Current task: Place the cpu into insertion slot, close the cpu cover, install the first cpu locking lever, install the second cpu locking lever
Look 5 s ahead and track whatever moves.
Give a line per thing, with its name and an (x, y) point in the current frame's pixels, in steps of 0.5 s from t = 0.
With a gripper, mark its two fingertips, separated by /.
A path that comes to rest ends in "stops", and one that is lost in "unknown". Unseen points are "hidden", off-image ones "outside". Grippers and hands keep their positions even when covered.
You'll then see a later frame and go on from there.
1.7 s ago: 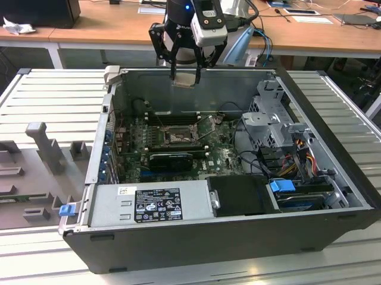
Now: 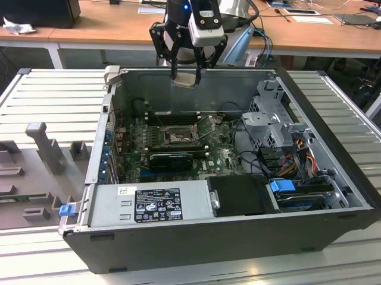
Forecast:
silver CPU chip: (185, 80) (185, 80) (185, 80) (185, 80) (186, 81) (186, 83) (187, 85) stops
gripper: (196, 83)/(176, 78) (196, 83)/(176, 78) (197, 83)/(176, 78) (197, 83)/(177, 78) (197, 84)/(178, 78) (197, 88)/(178, 82) (197, 89)/(179, 82) (197, 91)/(181, 82) (197, 92)/(182, 83) stops

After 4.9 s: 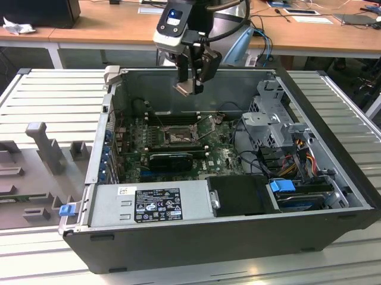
silver CPU chip: (189, 87) (189, 88) (189, 89) (190, 90) (190, 94) (190, 97) (190, 102) (189, 106) (189, 111) (188, 115) (187, 119)
gripper: (197, 94)/(184, 83) (196, 94)/(185, 84) (196, 95)/(187, 84) (195, 97)/(188, 85) (194, 99)/(189, 87) (193, 104)/(191, 91) (192, 109)/(190, 97) (192, 113)/(190, 101) (191, 119)/(189, 106) (190, 123)/(188, 111) (188, 127)/(186, 115)

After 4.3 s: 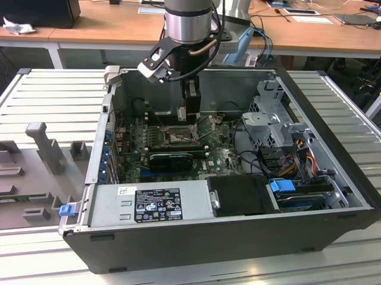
silver CPU chip: (189, 114) (187, 117) (186, 121) (185, 124) (183, 128) (182, 129) (180, 131) (179, 132) stops
gripper: (191, 122)/(189, 109) (190, 125)/(187, 113) (188, 129)/(186, 117) (187, 132)/(185, 120) (185, 135)/(183, 123) (183, 136)/(180, 124) (182, 137)/(180, 125) (181, 139)/(180, 127) stops

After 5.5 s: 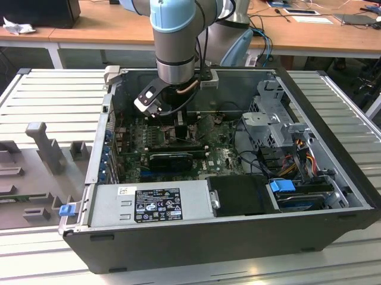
gripper: (181, 142)/(180, 130) (181, 143)/(180, 129) (181, 142)/(180, 128) (181, 139)/(180, 129) (181, 133)/(181, 132) (181, 132)/(181, 132) (181, 130)/(181, 130) (184, 129)/(184, 128) (184, 127)/(184, 127) (184, 125)/(184, 125) (184, 121)/(184, 121)

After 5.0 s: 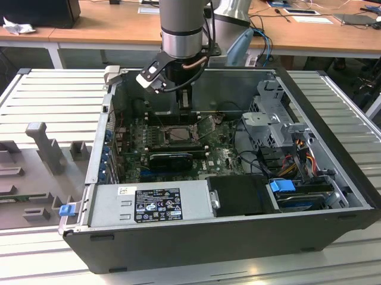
gripper: (184, 121)/(184, 121) (184, 119)/(184, 119) (190, 119)/(190, 119) (193, 117)/(193, 117) (201, 115)/(201, 115) (212, 118)/(212, 118) (214, 119)/(214, 118) (220, 119)/(220, 119) (222, 122)/(222, 122) (222, 125)/(221, 125) (219, 124)/(219, 124)

